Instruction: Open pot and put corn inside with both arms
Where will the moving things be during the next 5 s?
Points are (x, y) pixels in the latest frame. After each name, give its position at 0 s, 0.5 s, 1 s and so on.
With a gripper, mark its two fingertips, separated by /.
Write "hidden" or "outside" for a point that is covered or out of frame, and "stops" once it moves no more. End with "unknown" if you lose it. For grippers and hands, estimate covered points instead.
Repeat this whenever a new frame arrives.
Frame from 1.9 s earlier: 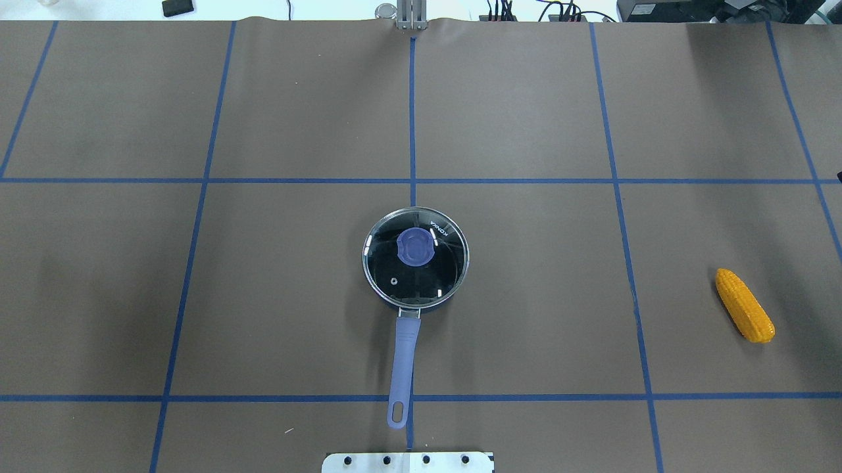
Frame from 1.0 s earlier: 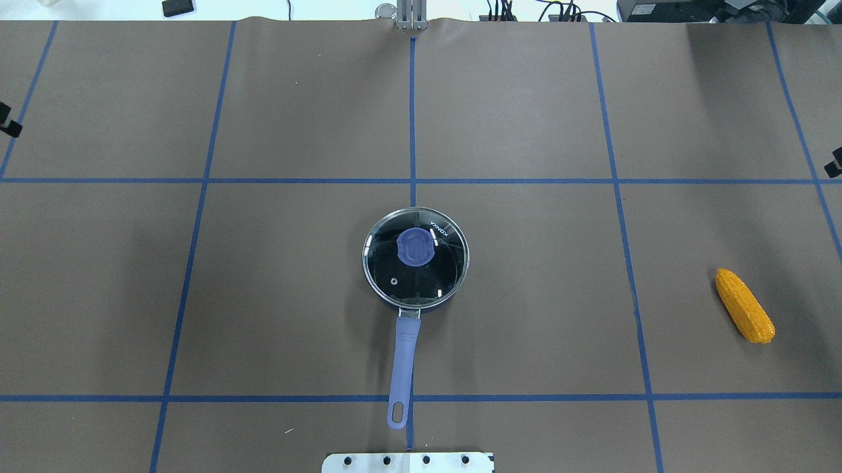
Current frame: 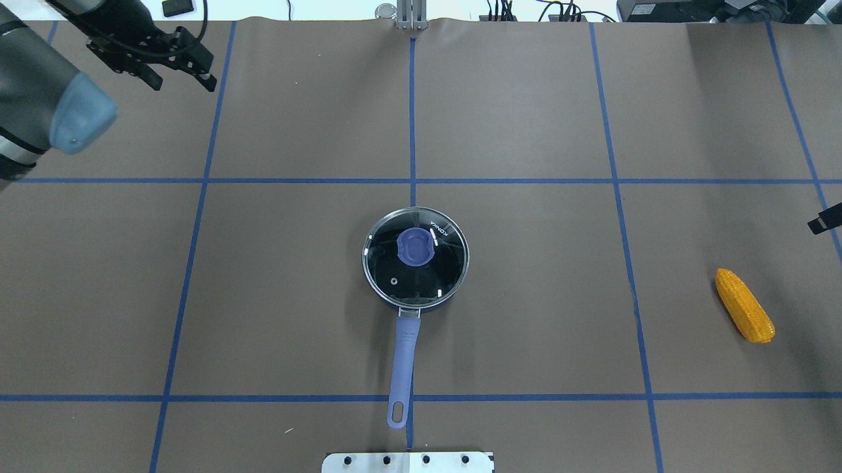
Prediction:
yellow corn cob: (745, 306) (745, 306) (745, 306) (745, 306) (745, 306) (745, 306) (743, 305) (742, 302) (737, 295) (730, 290) (728, 287)
robot's left gripper: (195, 89)/(246, 91) (279, 128)/(333, 126) (329, 182)/(387, 182) (361, 220)/(420, 220) (368, 232)/(426, 232) (369, 237)/(427, 238) (369, 238)/(426, 238) (369, 238)/(427, 238) (375, 247)/(432, 251) (380, 249)/(436, 255) (383, 246)/(438, 254)
robot's right gripper: (809, 242)/outside (781, 272)/(820, 255) (740, 287)/(780, 271) (726, 301)/(765, 284) (729, 312)/(765, 295) (730, 318)/(758, 304) (734, 319)/(755, 308) (738, 317)/(754, 308) (731, 308)/(746, 299) (721, 300)/(736, 292) (720, 299)/(736, 291)

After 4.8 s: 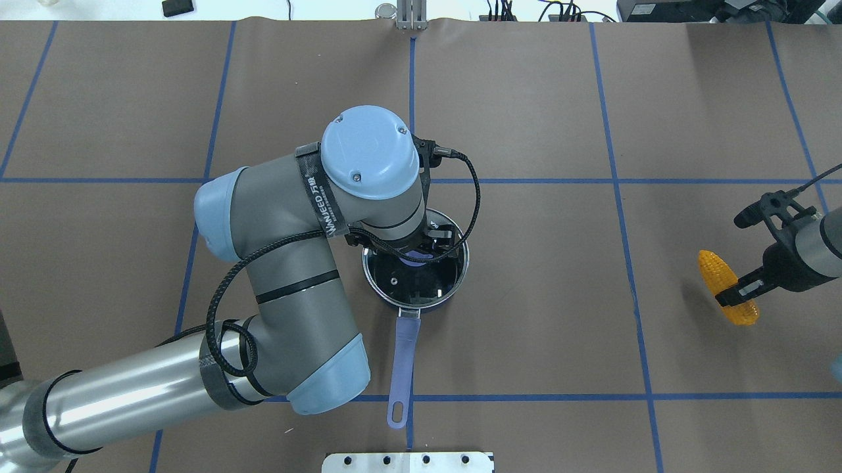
glass lid with blue knob: (416, 258) (416, 258) (416, 258) (414, 258) (413, 257) (411, 256) (410, 252) (398, 237) (349, 206) (294, 181) (243, 171)
yellow corn cob: (728, 288) (728, 287) (728, 287) (728, 286) (728, 286) (724, 283) (707, 274) (648, 251) (550, 237) (470, 238) (422, 244)
robot's left gripper: (381, 247)/(437, 255) (384, 245)/(439, 252) (389, 243)/(443, 251) (392, 245)/(439, 251) (394, 247)/(435, 253) (397, 247)/(433, 251) (396, 245)/(433, 249) (385, 224)/(422, 227) (331, 192)/(367, 197) (263, 161)/(296, 168) (203, 157)/(234, 166)
robot's right gripper: (720, 300)/(736, 291) (720, 299)/(735, 290) (720, 299)/(735, 290) (721, 298)/(736, 289) (721, 298)/(736, 289) (719, 296)/(734, 288) (704, 288)/(719, 279) (649, 267)/(663, 258) (532, 246)/(549, 239) (444, 255)/(462, 246) (401, 253)/(423, 243)

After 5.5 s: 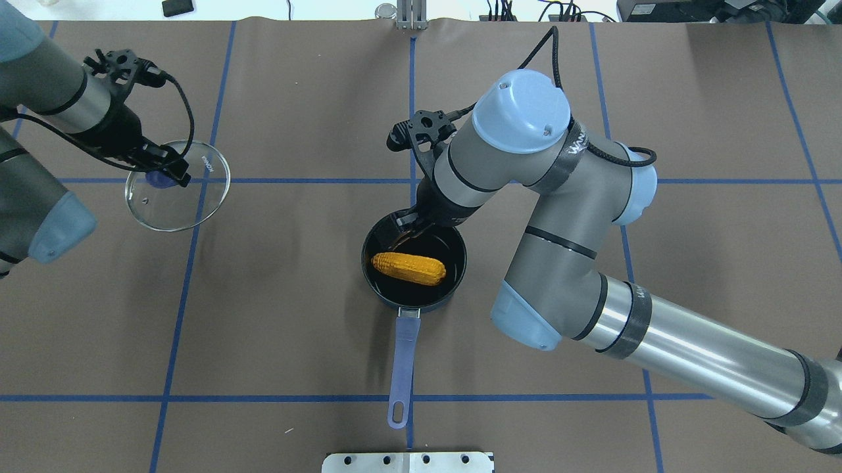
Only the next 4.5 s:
glass lid with blue knob: (178, 185) (129, 218) (123, 228) (128, 230) (135, 235) stops
robot's left gripper: (146, 178)/(174, 188) (107, 207)/(134, 218) (103, 216)/(129, 227) (108, 218)/(134, 229) (101, 214)/(138, 229) (63, 183)/(103, 196) outside outside outside outside
robot's right gripper: (393, 237)/(438, 216) (418, 205)/(464, 186) (427, 205)/(472, 186) (429, 205)/(474, 186) (430, 203)/(475, 184) (474, 179)/(518, 162) (571, 138)/(618, 126) (690, 146)/(741, 138) (836, 153)/outside outside

